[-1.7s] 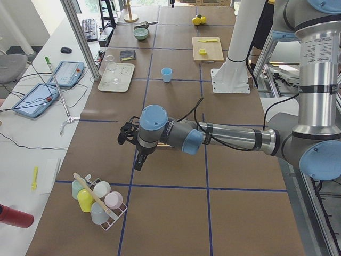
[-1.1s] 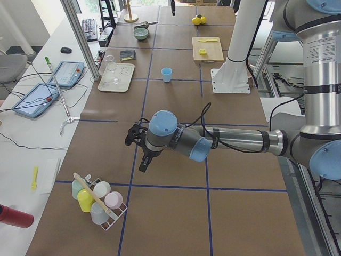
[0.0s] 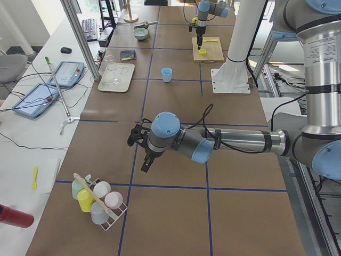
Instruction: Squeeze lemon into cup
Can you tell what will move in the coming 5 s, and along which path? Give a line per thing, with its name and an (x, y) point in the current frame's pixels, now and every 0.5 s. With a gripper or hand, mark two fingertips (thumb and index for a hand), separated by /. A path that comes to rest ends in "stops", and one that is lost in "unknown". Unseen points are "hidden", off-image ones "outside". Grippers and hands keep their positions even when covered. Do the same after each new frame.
yellow lemon slice: (202, 51) (202, 51) (202, 51) (202, 51) (202, 51) (202, 51) (202, 51) (202, 51) (201, 49) (194, 51) (184, 56)
robot's right gripper: (199, 52)/(198, 47) (204, 54)/(203, 49) (206, 55)/(205, 50) (206, 57)/(205, 52) (204, 57)/(203, 52) (202, 57)/(202, 52) (202, 56)/(201, 53) (200, 55)/(200, 52) (199, 53)/(199, 51) (197, 52)/(197, 49) (187, 57)/(188, 55)

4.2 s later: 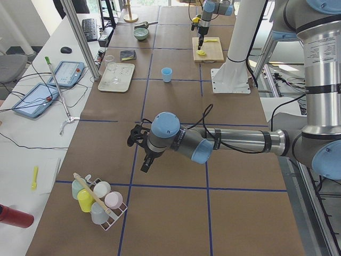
yellow lemon slice: (200, 48) (191, 53) (181, 58) (174, 62) (170, 66) hidden hidden hidden hidden hidden hidden
steel muddler with black tip: hidden hidden hidden hidden hidden hidden hidden hidden hidden (160, 143) (158, 124)
robot's left gripper: (145, 168)/(153, 151) (145, 168)/(153, 151) (145, 169)/(153, 152) (145, 170)/(154, 153) (145, 169)/(154, 152) (145, 168)/(153, 151) (145, 168)/(153, 150) (145, 155)/(149, 140) (150, 151)/(152, 139) (153, 150)/(155, 141) (153, 145)/(154, 141)
robot's right gripper: (199, 53)/(199, 50) (195, 52)/(195, 50) (182, 60)/(183, 58) (168, 68)/(171, 66) (165, 72)/(168, 70) (166, 73)/(169, 70) (165, 71)/(170, 67) (167, 56)/(171, 53) (169, 51)/(172, 46) stops

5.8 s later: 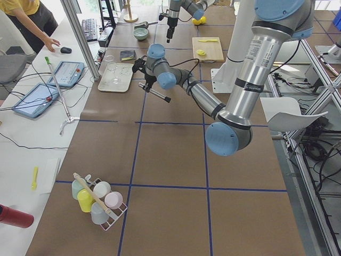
steel muddler with black tip: (155, 92) (158, 73) (161, 54) (162, 53) (163, 56) (164, 59) (164, 62) (165, 65) (166, 63) (162, 47) (159, 61)
hand on the left: (58, 45)/(55, 51) (62, 46)/(63, 51) (67, 47)/(70, 51) (74, 40)/(78, 43) (82, 30)/(87, 33) (90, 21)/(95, 22) (89, 21)/(95, 23) (89, 21)/(95, 23) (89, 21)/(95, 23) (70, 43)/(74, 46) (67, 47)/(70, 50)
hand on the right: (55, 43)/(60, 45) (50, 25)/(54, 27) (45, 7)/(48, 8) outside outside outside outside outside outside (64, 45)/(70, 45) (58, 32)/(62, 33)
robot's left gripper: (147, 93)/(149, 90) (152, 57)/(155, 55) (157, 46)/(160, 44) (160, 51)/(163, 48) (160, 53)/(163, 51) (160, 55)/(162, 53) (160, 60)/(162, 58) (162, 62)/(164, 60) (163, 60)/(165, 58) (158, 42)/(161, 40) (154, 44)/(156, 42)
robot's right gripper: (169, 45)/(172, 41) (169, 38)/(172, 34) stops

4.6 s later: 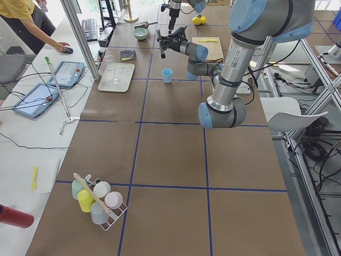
steel muddler with black tip: (161, 44) (159, 64) (157, 85) (158, 106) (165, 129) (168, 139) (168, 140) (168, 141) stops
hand on the left: (66, 46)/(70, 50) (67, 47)/(70, 50) (67, 47)/(71, 50) (68, 45)/(72, 49) (72, 36)/(75, 39) (71, 35)/(75, 38) (68, 41)/(72, 44) (65, 46)/(69, 49) (61, 33)/(64, 37) (57, 21)/(60, 24) (54, 12)/(56, 15)
hand on the right: (64, 45)/(70, 45) (56, 30)/(61, 30) (48, 14)/(52, 15) (41, 3)/(45, 4) (41, 3)/(45, 3) (46, 12)/(50, 13) (56, 29)/(61, 29) (65, 44)/(70, 45) (60, 32)/(64, 32) (54, 20)/(59, 20) (51, 11)/(55, 11)
robot's left gripper: (157, 39)/(160, 37) (153, 47)/(156, 45) (147, 73)/(149, 70) (151, 108)/(153, 104) (159, 134)/(160, 130) (161, 143)/(161, 139) (158, 143)/(159, 140) (161, 143)/(162, 140) (162, 143)/(163, 140) stops

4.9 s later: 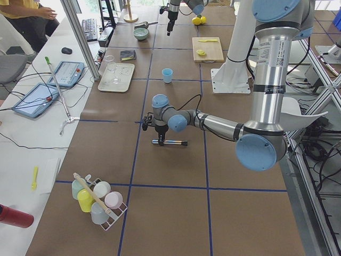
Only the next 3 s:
robot's left gripper: (162, 145)/(163, 141) (161, 143)/(164, 131) (159, 139)/(163, 126) (155, 163)/(164, 148) (160, 177)/(168, 160) (167, 182)/(173, 164) (166, 178)/(171, 160)
robot's right gripper: (170, 38)/(172, 34) (170, 38)/(172, 33) (168, 29)/(169, 25) (168, 18)/(168, 14) (176, 10)/(175, 6) stops

